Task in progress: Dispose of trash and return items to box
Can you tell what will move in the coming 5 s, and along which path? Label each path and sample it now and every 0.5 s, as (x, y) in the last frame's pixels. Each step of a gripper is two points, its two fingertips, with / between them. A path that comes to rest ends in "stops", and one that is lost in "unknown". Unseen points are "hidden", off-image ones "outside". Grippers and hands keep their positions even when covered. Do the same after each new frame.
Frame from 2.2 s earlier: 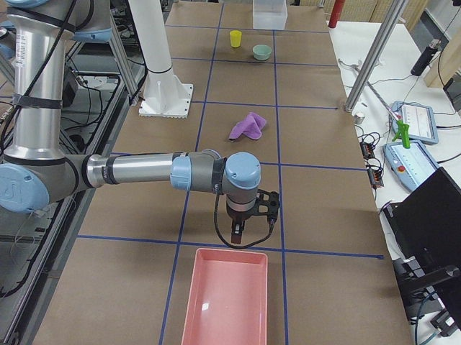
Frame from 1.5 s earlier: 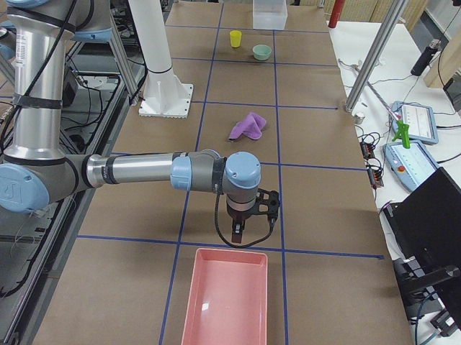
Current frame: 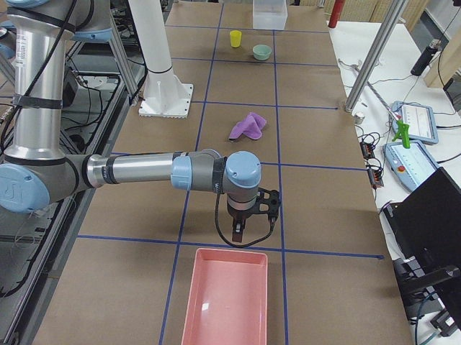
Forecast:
robot's left gripper: outside outside outside outside outside outside outside/(267, 4) (253, 13)/(256, 17) (244, 20)/(247, 24) (237, 23)/(241, 27) (235, 25)/(239, 30)

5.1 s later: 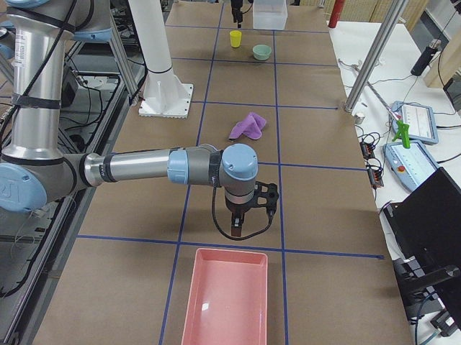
yellow cup: (236, 39) (236, 39) (236, 39) (236, 39) (237, 33) (238, 27) (239, 21) (248, 10) hidden hidden hidden
robot's left gripper: (235, 26)/(239, 31) (234, 30)/(237, 35) (233, 33)/(235, 38) (234, 36)/(236, 40) (235, 37)/(235, 37) (235, 29)/(235, 29) (238, 22)/(238, 22) (245, 13)/(245, 13) outside outside outside

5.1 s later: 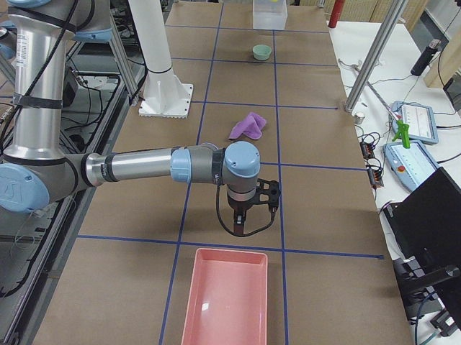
robot's left gripper: outside (269, 3)/(269, 3) (266, 9)/(266, 9) (264, 13)/(264, 13) (263, 14)/(263, 14) (262, 12)/(263, 16) (266, 1)/(268, 7) outside/(274, 1) (273, 4)/(278, 8) (274, 8)/(279, 12) (275, 10)/(280, 13)
robot's right gripper: (242, 205)/(240, 230) (242, 204)/(240, 229) (242, 203)/(240, 228) (242, 203)/(241, 228) (242, 203)/(241, 228) (242, 202)/(241, 227) (242, 201)/(241, 226) (245, 194)/(244, 218) (255, 145)/(253, 164) (254, 116)/(255, 133) (253, 114)/(256, 129)

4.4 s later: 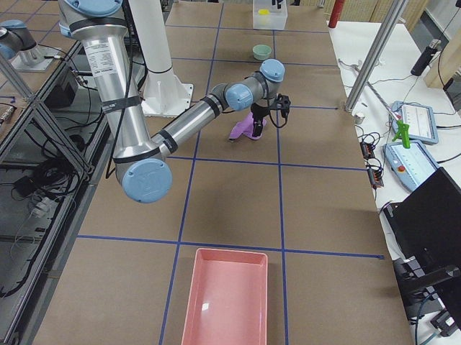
purple cloth: (249, 127) (249, 127) (249, 126) (250, 126) (251, 125) (259, 118) (266, 114) (270, 113) (268, 123) (262, 141) (256, 179)
robot's left gripper: (274, 8)/(278, 12) (275, 9)/(280, 13) (275, 10)/(280, 14) (274, 13)/(279, 16) (272, 18)/(276, 23) (266, 30)/(269, 35) (260, 40)/(263, 45) (258, 49)/(260, 53) (258, 52)/(258, 53) (256, 49)/(257, 49) (265, 33)/(265, 33)
robot's right gripper: (254, 119)/(255, 136) (254, 113)/(256, 129) (246, 117)/(248, 131) (243, 119)/(245, 132) (248, 122)/(248, 123) (255, 113)/(255, 113) (268, 109)/(268, 109) (269, 106)/(269, 107) (270, 110)/(270, 111) (266, 123)/(266, 123) (256, 173)/(257, 173)

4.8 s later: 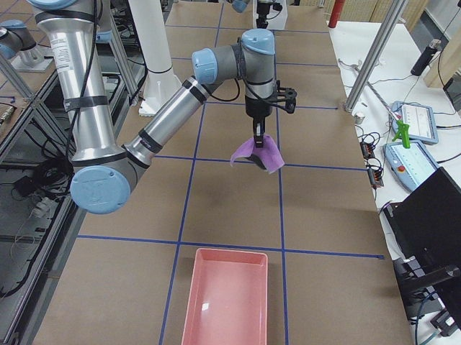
pale green bowl: hidden hidden (287, 1) hidden hidden hidden hidden (269, 1) (267, 4) (265, 8) (264, 9)
purple cloth: (259, 153) (252, 225) (245, 292) (232, 307) stops
robot's left gripper: (260, 40)/(260, 40) (275, 17)/(275, 17) outside outside outside outside outside outside (262, 7)/(262, 7) stops
robot's right gripper: (260, 148)/(260, 149) (259, 231)/(260, 232) (246, 288)/(246, 289) (236, 277)/(237, 298) (250, 231)/(253, 260) (258, 182)/(259, 207) (255, 150)/(254, 172) (248, 136)/(247, 157) (247, 140)/(245, 160) stops

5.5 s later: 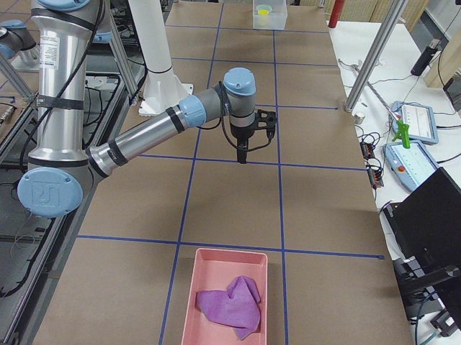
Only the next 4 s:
robot's right gripper: (245, 143)/(243, 164) (239, 165)/(237, 186) (233, 202)/(231, 226) (227, 221)/(222, 246) stops

